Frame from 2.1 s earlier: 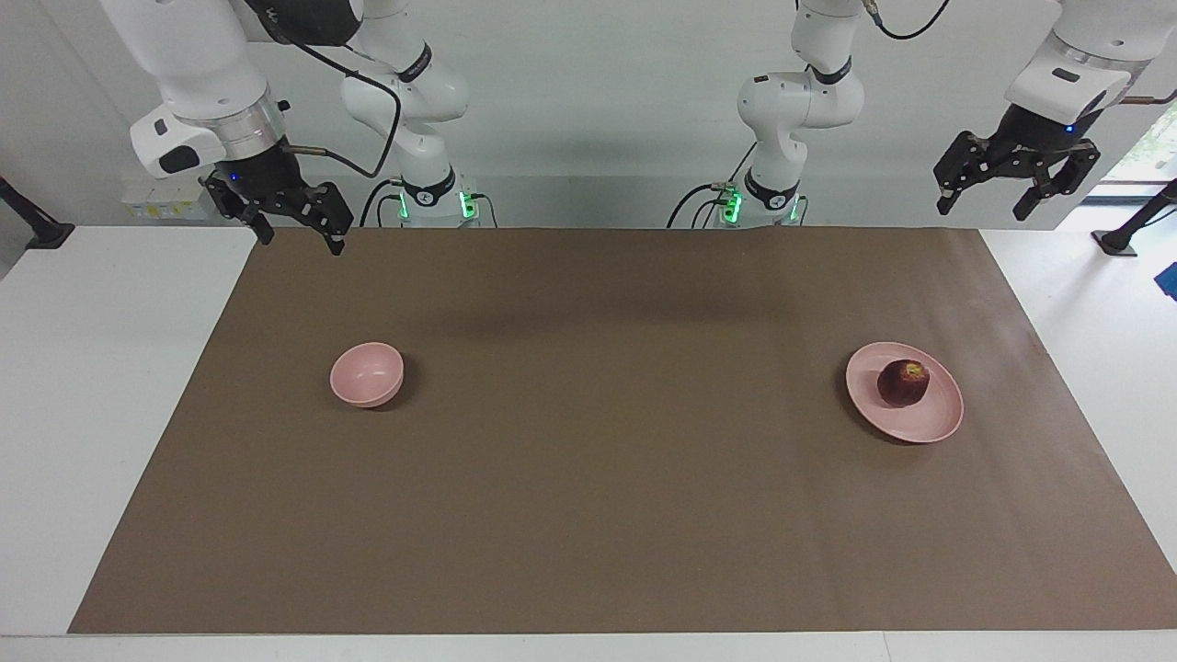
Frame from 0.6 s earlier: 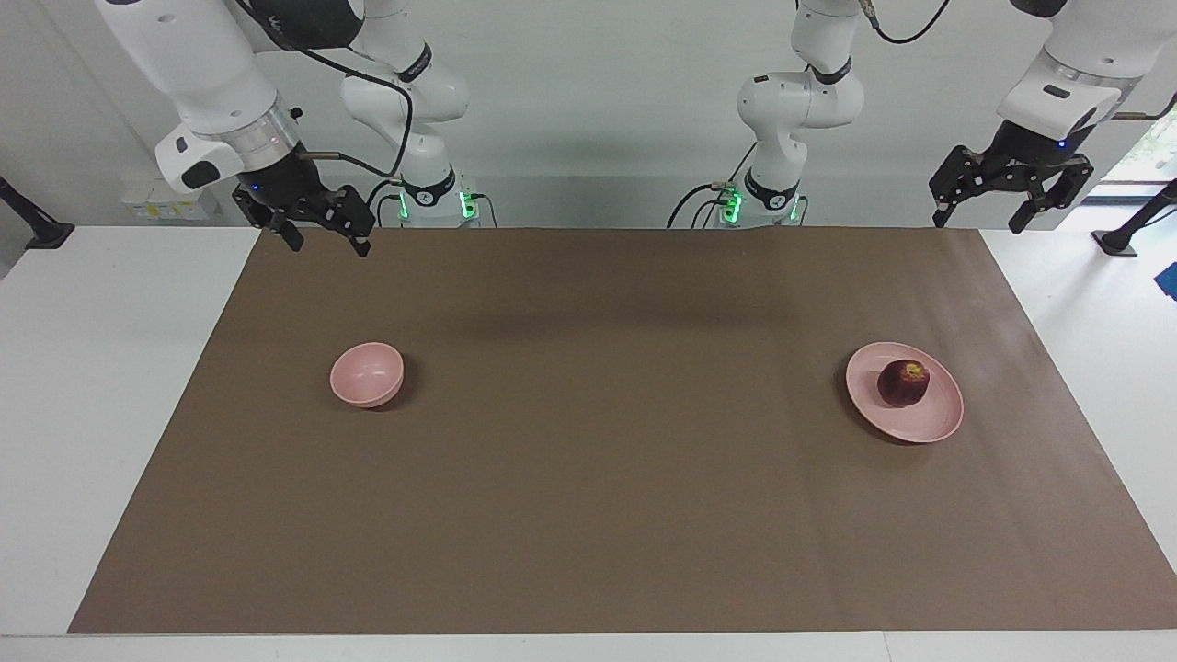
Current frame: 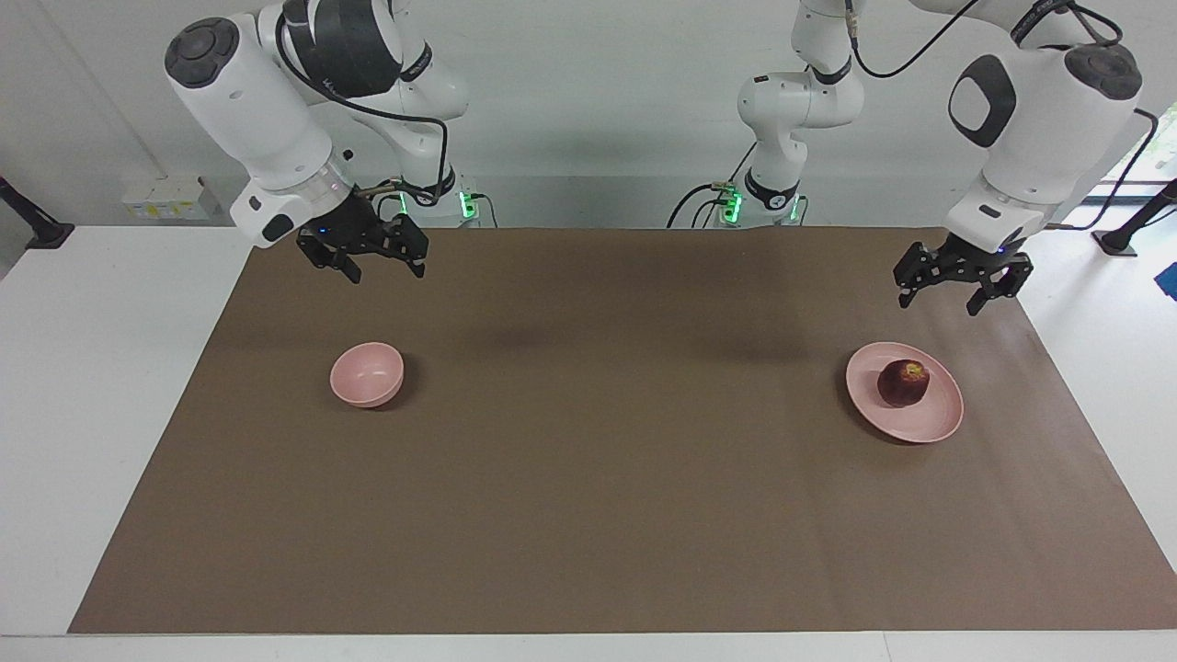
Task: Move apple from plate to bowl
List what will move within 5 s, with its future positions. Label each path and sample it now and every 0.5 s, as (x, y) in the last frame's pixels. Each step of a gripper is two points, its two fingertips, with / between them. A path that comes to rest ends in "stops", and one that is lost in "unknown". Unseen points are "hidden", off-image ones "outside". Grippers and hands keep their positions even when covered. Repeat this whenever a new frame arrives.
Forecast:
dark red apple: (903, 383) (903, 383) (903, 383) (903, 383) (893, 379) (834, 360) (760, 350) (701, 330) (660, 314) stops
robot's left gripper: (905, 306)/(968, 312) (898, 361)/(956, 366) (881, 377)/(933, 380) (888, 380)/(924, 382) (891, 375)/(928, 379) (823, 354)/(853, 362) (756, 342)/(779, 355) (697, 318)/(715, 333) (659, 302)/(677, 319) stops
robot's right gripper: (361, 278)/(419, 273) (406, 301)/(456, 293) (462, 323)/(502, 306) (496, 326)/(538, 307) (508, 322)/(548, 302) (523, 316)/(562, 295) (546, 313)/(584, 291) (586, 295)/(624, 292) (613, 286)/(637, 311) (632, 300)/(651, 332) (645, 296)/(664, 326)

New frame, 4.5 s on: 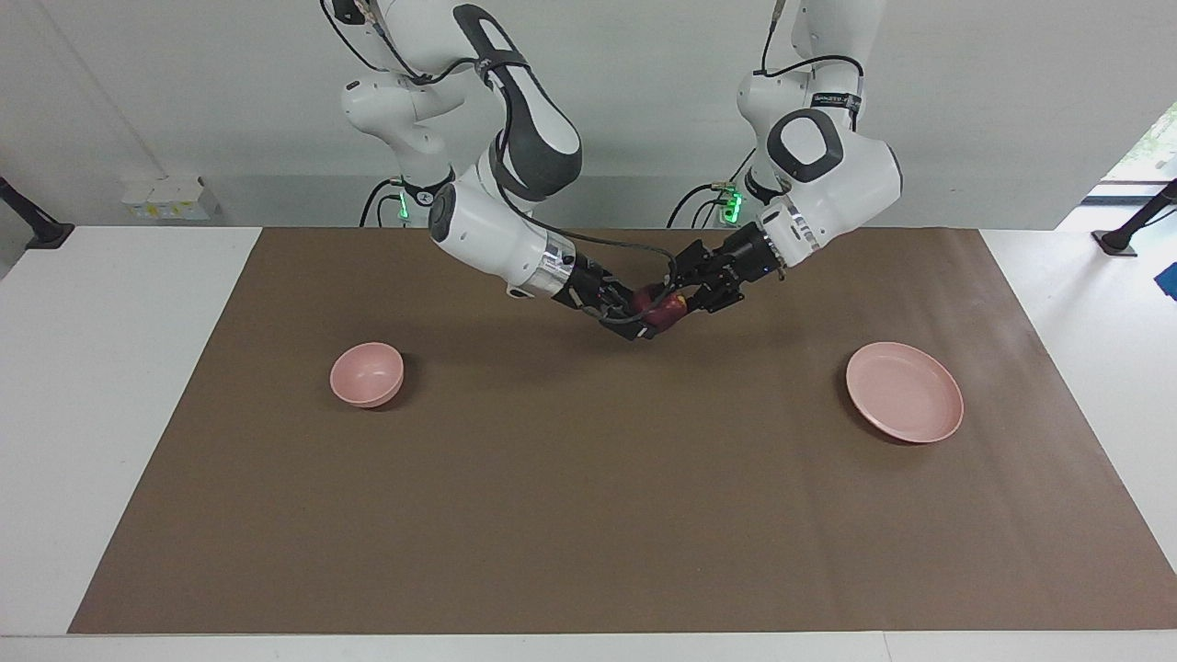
dark red apple: (658, 309) (660, 308) (662, 307) (661, 308) (644, 314) (566, 337) (500, 353) (423, 369) (388, 374) (364, 378) (370, 378)
robot's left gripper: (654, 299)/(673, 315) (656, 298)/(674, 315) (657, 299)/(675, 316) (657, 297)/(677, 315) (664, 291)/(690, 316) (699, 325)/(746, 347) (774, 329)/(833, 346) (845, 274)/(911, 289) (881, 243)/(949, 255) (890, 242)/(959, 253) (895, 214)/(964, 225)
robot's right gripper: (632, 300)/(651, 332) (646, 297)/(664, 326) (649, 299)/(665, 324) (649, 299)/(664, 325) (639, 306)/(654, 332) (555, 326)/(579, 345) (485, 348)/(522, 358) (381, 367)/(429, 367) (328, 367)/(375, 366) (349, 376)/(390, 375) (321, 361)/(378, 361)

